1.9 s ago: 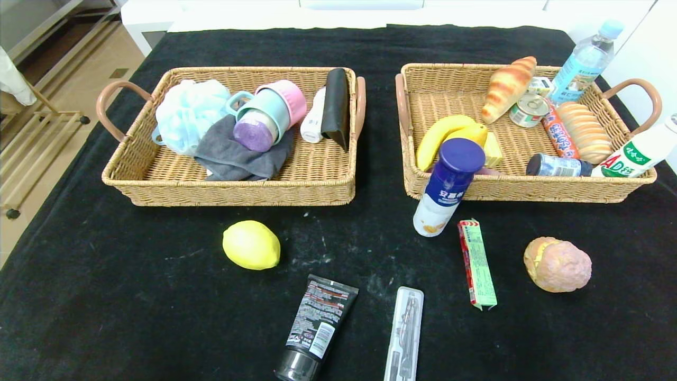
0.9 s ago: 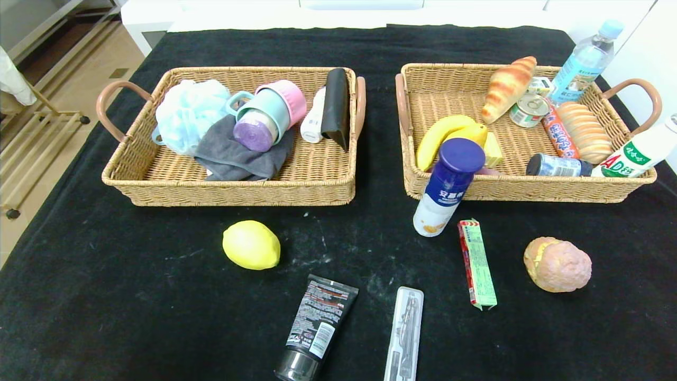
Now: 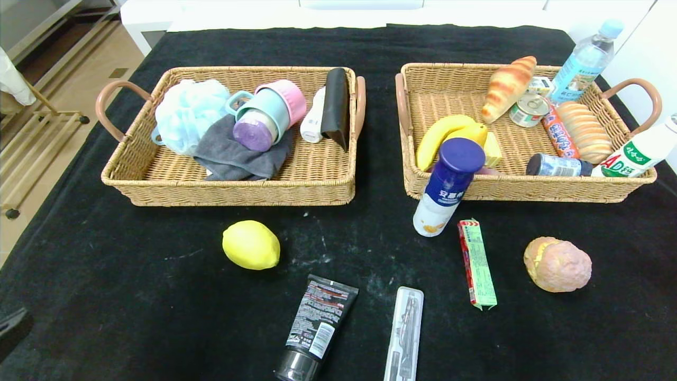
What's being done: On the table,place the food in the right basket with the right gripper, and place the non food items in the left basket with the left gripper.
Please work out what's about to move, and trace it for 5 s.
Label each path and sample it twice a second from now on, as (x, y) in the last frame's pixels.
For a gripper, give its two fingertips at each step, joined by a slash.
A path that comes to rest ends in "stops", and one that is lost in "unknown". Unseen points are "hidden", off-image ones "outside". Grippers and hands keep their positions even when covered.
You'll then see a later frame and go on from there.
left gripper: (26, 310)/(0, 273) (107, 233)/(56, 197) (179, 214)/(131, 176) (219, 224)/(172, 172) (220, 218)/(170, 166) (223, 218)/(173, 166) (225, 219)/(175, 168) stops
right gripper: outside (647, 223)/(676, 195) (587, 222)/(631, 195) (546, 231)/(593, 196) (527, 238)/(573, 200) (496, 239)/(544, 199) (459, 222)/(510, 186) (421, 204)/(475, 172) (406, 189)/(465, 161) (399, 188)/(459, 158) (406, 183)/(457, 160)

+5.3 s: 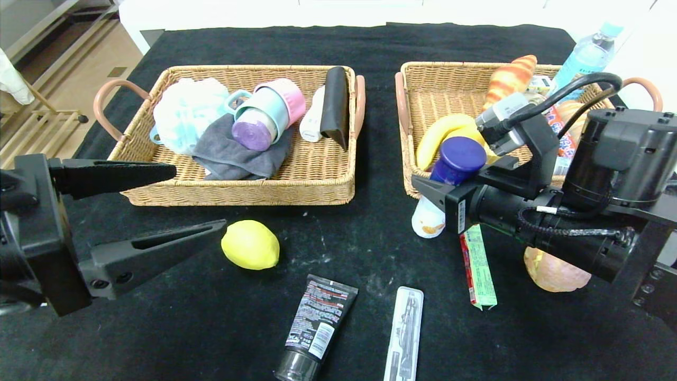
blue and white yogurt bottle: (447, 186) (449, 184) (461, 159) (471, 110) (469, 74) (460, 51) (448, 68) (442, 76) (437, 81) stops
right gripper: (411, 180)/(455, 162) (412, 178)/(456, 160) (419, 153)/(468, 136) (427, 101)/(478, 86) (430, 65)/(477, 53) (430, 43)/(470, 34) (421, 58)/(459, 48) (417, 64)/(457, 52) (416, 65)/(458, 51) (420, 62)/(463, 50) (425, 60)/(469, 48)

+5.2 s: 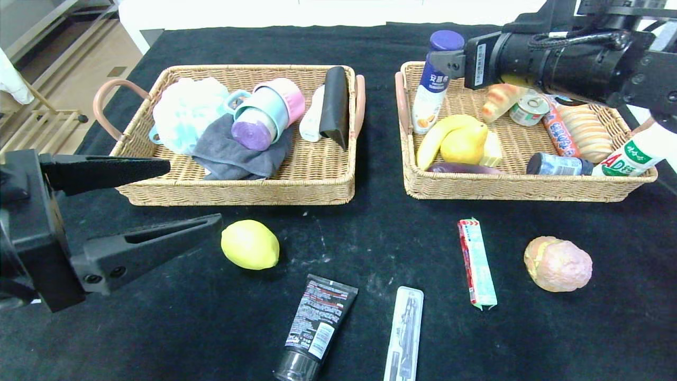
right gripper: (427, 59)/(471, 48) (459, 95)/(500, 80) (480, 147)/(513, 135) (522, 198)/(549, 189) (542, 234)/(566, 226) (532, 242)/(571, 236) (523, 250)/(576, 245) (520, 256)/(579, 252) (528, 257)/(577, 254) (532, 256)/(577, 254) (534, 247)/(578, 245)

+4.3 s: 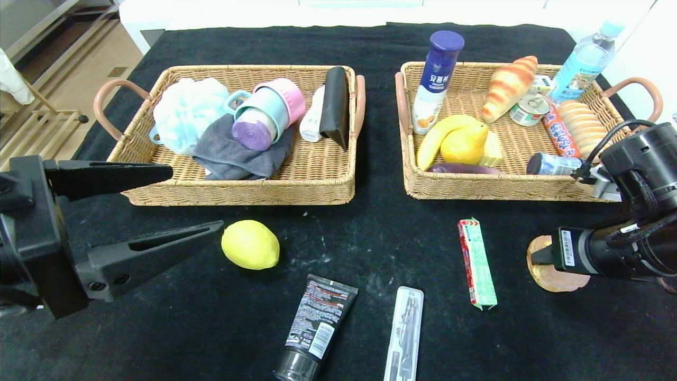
round cream puff bun: (560, 264) (560, 259) (564, 231) (569, 184) (564, 134) (543, 103) (517, 94) (501, 97) (496, 104) (481, 97) (467, 88)
right gripper: (531, 257)/(577, 255) (533, 253)/(577, 251) (538, 224)/(582, 222) (542, 178)/(586, 177) (537, 127)/(580, 129) (519, 96)/(560, 99) (496, 87)/(535, 92) (479, 92)/(519, 95) (471, 96)/(516, 99) stops

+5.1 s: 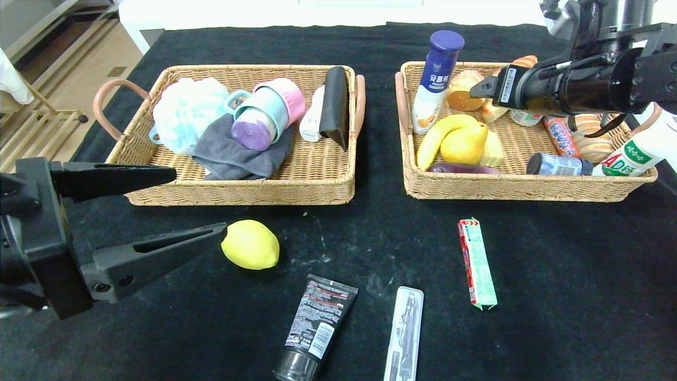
right gripper: (470, 91)/(519, 94) (479, 98)/(526, 100) (480, 127)/(527, 127) (470, 176)/(518, 173) (459, 215)/(508, 210) (453, 245)/(502, 238) (449, 257)/(498, 250) (448, 260)/(496, 253) (454, 261)/(496, 255) (465, 263)/(495, 258) (472, 261)/(494, 257)

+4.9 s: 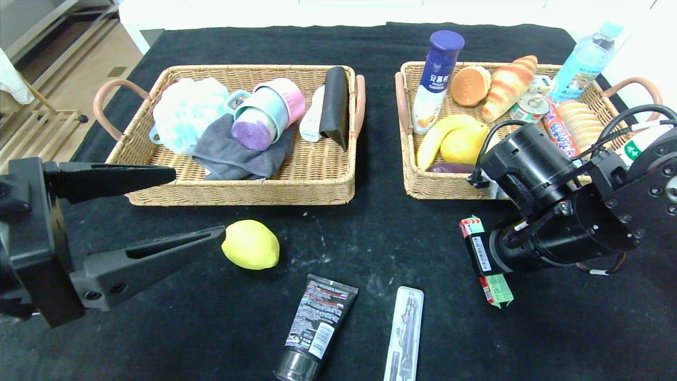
red and green candy pack: (486, 261) (486, 253) (486, 246) (491, 229) (511, 186) (539, 138) (548, 111) (549, 93) (534, 108) (521, 131) (521, 132)
right gripper: (473, 264)/(494, 259) (472, 255)/(494, 251) (470, 246)/(495, 242) (474, 229)/(500, 225) (494, 186)/(520, 183) (523, 141)/(548, 138) (532, 115)/(556, 113) (535, 98)/(558, 97) (522, 100)/(551, 99) (512, 103)/(550, 102) (511, 103)/(550, 102)

